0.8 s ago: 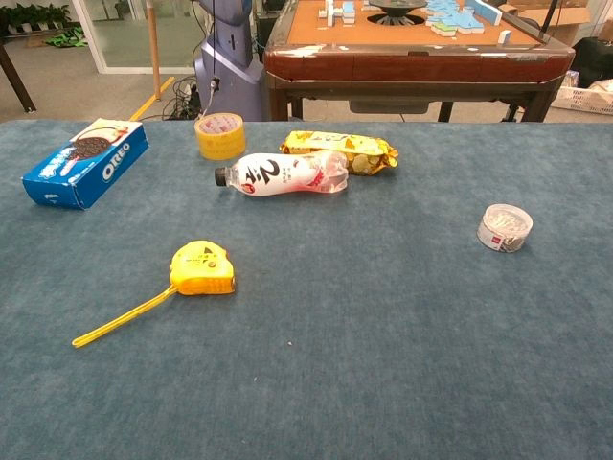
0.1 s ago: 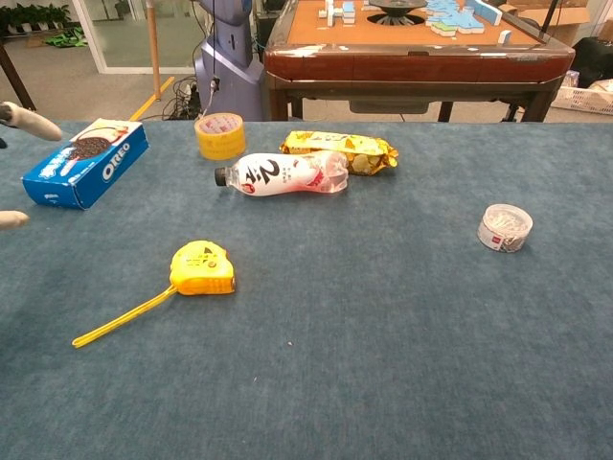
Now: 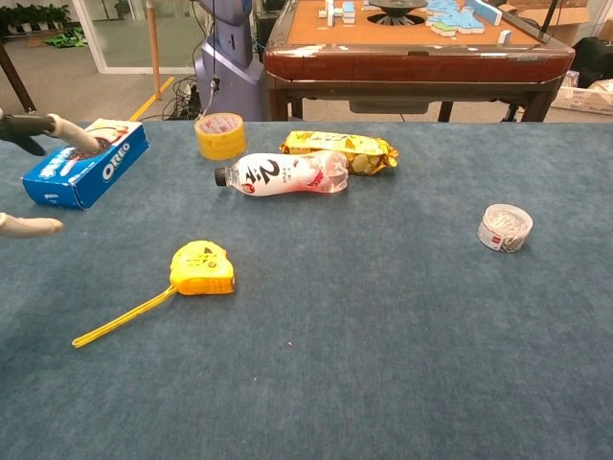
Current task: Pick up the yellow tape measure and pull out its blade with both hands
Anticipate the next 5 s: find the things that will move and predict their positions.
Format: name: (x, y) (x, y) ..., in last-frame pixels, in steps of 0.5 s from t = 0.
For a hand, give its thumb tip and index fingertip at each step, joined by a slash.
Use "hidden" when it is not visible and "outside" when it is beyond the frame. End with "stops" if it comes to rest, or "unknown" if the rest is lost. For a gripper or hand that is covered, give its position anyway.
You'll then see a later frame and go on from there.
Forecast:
yellow tape measure: (201, 269) (201, 269) (201, 269) (203, 268) (206, 267) (208, 242) (209, 161) (230, 112) (243, 91) (248, 83) (244, 85)
left robot hand: (61, 226)/(99, 149) (142, 276)/(178, 204) (178, 290)/(204, 224) (196, 289)/(208, 238) (201, 291)/(209, 241) (204, 263)/(210, 218) (203, 179)/(208, 132) (222, 130)/(217, 94) (239, 107)/(228, 76) (246, 98)/(234, 70) (242, 99)/(230, 72)
right robot hand: outside outside outside outside outside outside (544, 55)/(589, 0) (359, 47)/(374, 0) (302, 52)/(312, 0) (280, 60)/(290, 0) (283, 57)/(295, 5)

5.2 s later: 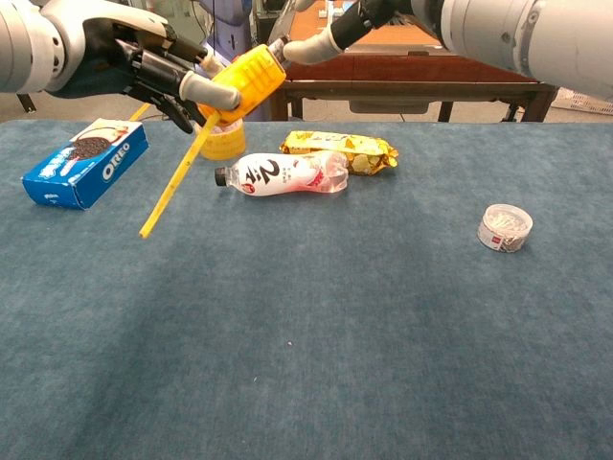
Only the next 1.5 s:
yellow tape measure: (241, 86) (237, 85) (232, 90) (203, 131)
left robot hand: (239, 100)/(227, 74) (234, 100)/(222, 75) (230, 105)/(218, 80) (197, 147)/(193, 119)
right robot hand: (284, 52)/(297, 9) (288, 33)/(291, 11) (292, 21)/(292, 6) (343, 9)/(341, 2)

